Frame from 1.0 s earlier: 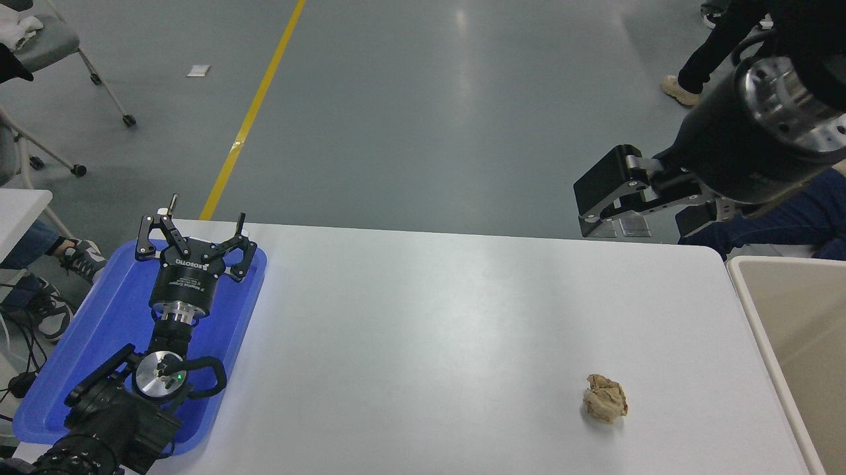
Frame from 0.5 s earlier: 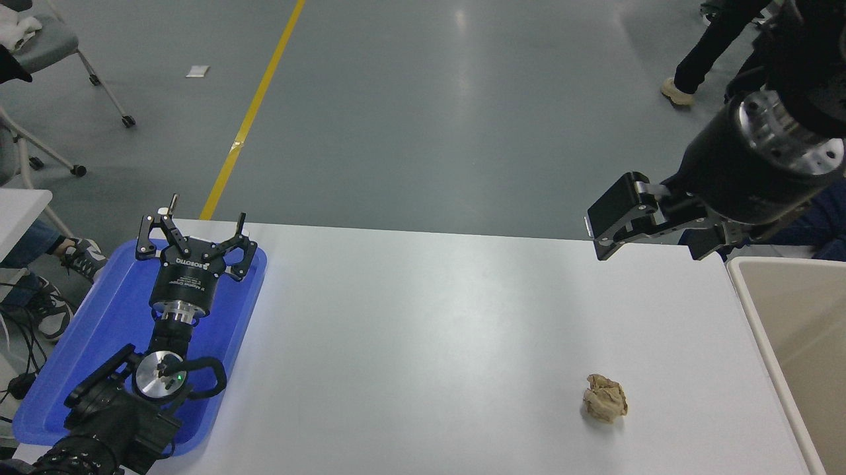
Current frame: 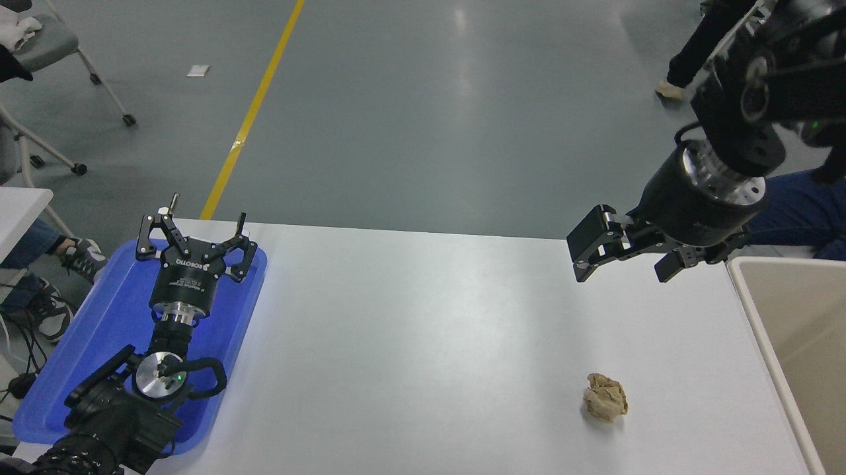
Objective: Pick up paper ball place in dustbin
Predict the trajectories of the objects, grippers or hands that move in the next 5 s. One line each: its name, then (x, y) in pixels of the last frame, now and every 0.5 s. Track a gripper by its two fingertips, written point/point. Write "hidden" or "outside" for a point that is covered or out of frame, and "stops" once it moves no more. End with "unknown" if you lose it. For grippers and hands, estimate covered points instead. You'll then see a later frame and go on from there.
crumpled brown paper ball: (605, 398) (605, 398) (605, 398) (605, 398) (605, 398) (599, 401) (654, 374) (718, 298) (751, 263) (795, 255) (842, 251)
robot's right gripper: (584, 274)/(659, 275) (579, 325)/(641, 324) (589, 365)/(644, 364) (583, 384)/(634, 384) (589, 397)/(628, 396) (602, 401)/(602, 401) (650, 375)/(650, 375) (722, 293)/(722, 293) (760, 250)/(760, 250) (796, 248)/(796, 248) outside

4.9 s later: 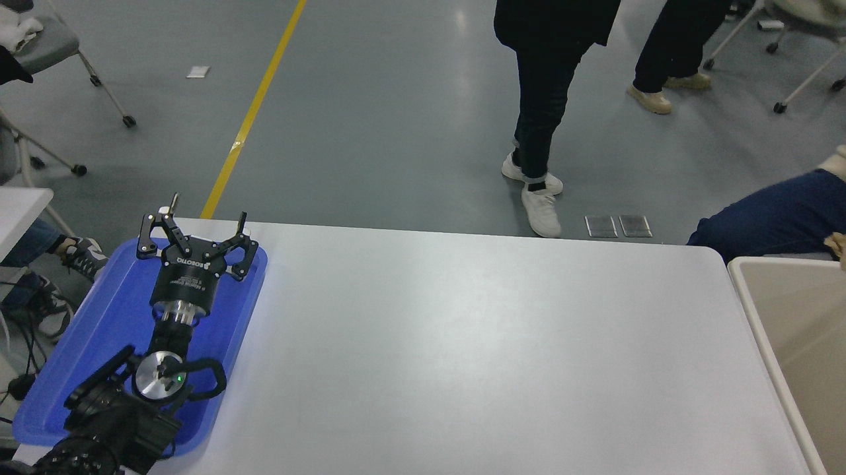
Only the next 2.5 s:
crumpled brown paper ball: (842, 251) hidden hidden (833, 358) hidden hidden
robot's right gripper: outside outside outside (823, 348)/outside (815, 341)/outside (803, 321)/(838, 366)

